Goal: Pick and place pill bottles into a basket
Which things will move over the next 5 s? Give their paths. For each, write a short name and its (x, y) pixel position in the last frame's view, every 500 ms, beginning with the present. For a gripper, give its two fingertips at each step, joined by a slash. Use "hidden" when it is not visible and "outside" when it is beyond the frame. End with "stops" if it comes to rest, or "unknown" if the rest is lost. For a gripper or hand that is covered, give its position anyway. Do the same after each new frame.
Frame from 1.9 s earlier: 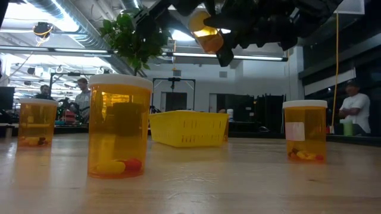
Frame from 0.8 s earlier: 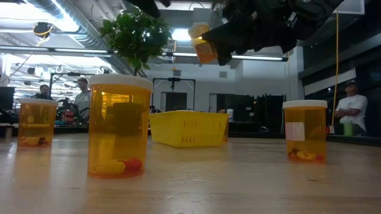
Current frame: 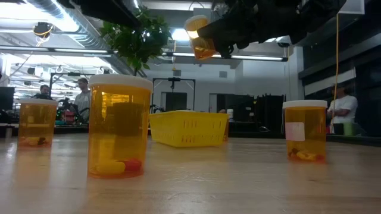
amber pill bottle with white cap: (199, 37) (180, 49) (171, 81) (170, 94) (171, 97) (168, 95) (166, 91) (165, 88) (164, 85) stops
robot's left gripper: (140, 26)/(135, 25) (133, 48)/(128, 47) (131, 59)/(125, 57) (131, 59)/(126, 56) (131, 57)/(126, 54) (131, 57)/(126, 54) (131, 57)/(126, 51) (138, 71)/(133, 65) (158, 82)/(158, 77) (166, 77)/(167, 72) (167, 76)/(167, 71)
robot's right gripper: (198, 34)/(194, 42) (175, 46)/(175, 53) (163, 80)/(169, 83) (163, 97)/(170, 97) (164, 99)/(171, 99) (161, 95)/(168, 95) (158, 90)/(166, 91) (157, 87)/(164, 88) (155, 83)/(163, 84) (155, 82)/(163, 83) (154, 79)/(162, 80)

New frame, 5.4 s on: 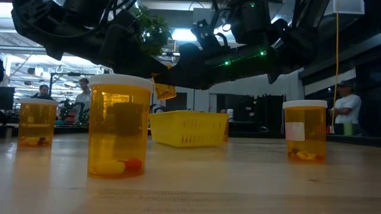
amber pill bottle with white cap: (163, 81) (163, 73) (164, 71) (168, 86) (170, 100) (168, 108) (167, 114) (167, 120) (167, 125) stops
robot's left gripper: (167, 76)/(167, 72) (166, 66)/(166, 61) (166, 65)/(166, 60) (167, 78)/(169, 75) (172, 96)/(176, 95) (169, 101)/(173, 102) (167, 104)/(171, 105) (167, 104)/(171, 105) (168, 102)/(171, 104) (160, 73)/(159, 70) (141, 52)/(139, 50)
robot's right gripper: (154, 79)/(162, 80) (164, 69)/(172, 74) (200, 54)/(203, 59) (220, 62)/(220, 62) (220, 63)/(220, 63) (221, 64)/(221, 65) stops

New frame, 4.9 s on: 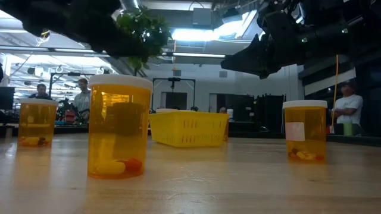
robot's left gripper: (147, 53)/(144, 49) (131, 42)/(131, 41) (126, 36)/(126, 36) (122, 39)/(122, 39) (126, 56)/(126, 56) (135, 69)/(135, 69) (137, 72)/(137, 72) stops
robot's right gripper: (221, 66)/(221, 66) (221, 66)/(221, 66) (221, 66)/(221, 66) (221, 66)/(221, 66) (220, 67)/(220, 67) (222, 90)/(222, 90) (223, 101)/(229, 102) (228, 112)/(238, 111) (221, 120)/(232, 119) (211, 120)/(221, 118) (213, 121)/(222, 119)

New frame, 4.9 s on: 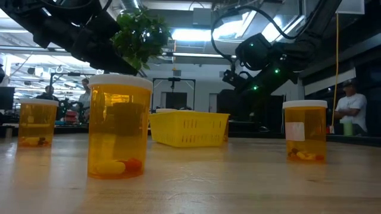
amber pill bottle with white cap: (219, 128) (219, 128) (220, 128) (217, 121) (221, 90) (230, 65) (231, 50) (225, 44) (224, 33) (224, 35) (220, 45)
robot's right gripper: (213, 121)/(222, 119) (213, 121)/(221, 120) (214, 121)/(221, 120) (212, 112)/(218, 112) (217, 79)/(219, 83) (230, 48)/(225, 57) (233, 29)/(225, 40) (226, 37)/(223, 45) (227, 17)/(221, 29) (226, 19)/(220, 29) (220, 33)/(216, 43)

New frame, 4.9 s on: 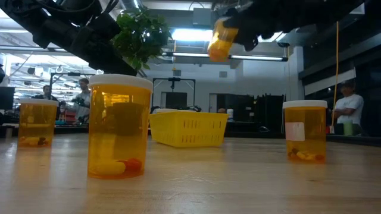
amber pill bottle with white cap: (223, 39) (208, 68) (196, 95) (194, 111) (196, 117) (197, 120) (198, 121) (199, 122) stops
robot's right gripper: (224, 24)/(219, 36) (204, 51)/(203, 59) (192, 84)/(193, 86) (189, 104)/(191, 103) (191, 109)/(193, 107) (193, 111)/(195, 109) (193, 112)/(194, 109) (195, 114)/(196, 111) stops

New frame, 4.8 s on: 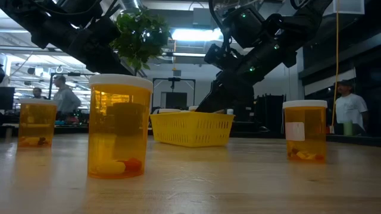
robot's left gripper: (133, 78)/(133, 78) (133, 78)/(133, 78) (133, 78)/(133, 78) (136, 69)/(136, 69) (140, 67)/(132, 62) (130, 71)/(115, 65) (95, 62)/(71, 49) (64, 70)/(35, 55) (52, 100)/(28, 94) (44, 116)/(17, 115) (52, 116)/(26, 116)
robot's right gripper: (195, 115)/(196, 112) (195, 115)/(197, 111) (195, 109)/(197, 105) (204, 66)/(205, 68) (216, 69)/(216, 71) (228, 74)/(228, 74) (227, 68)/(227, 69) (231, 62)/(231, 63) (233, 57)/(232, 58) stops

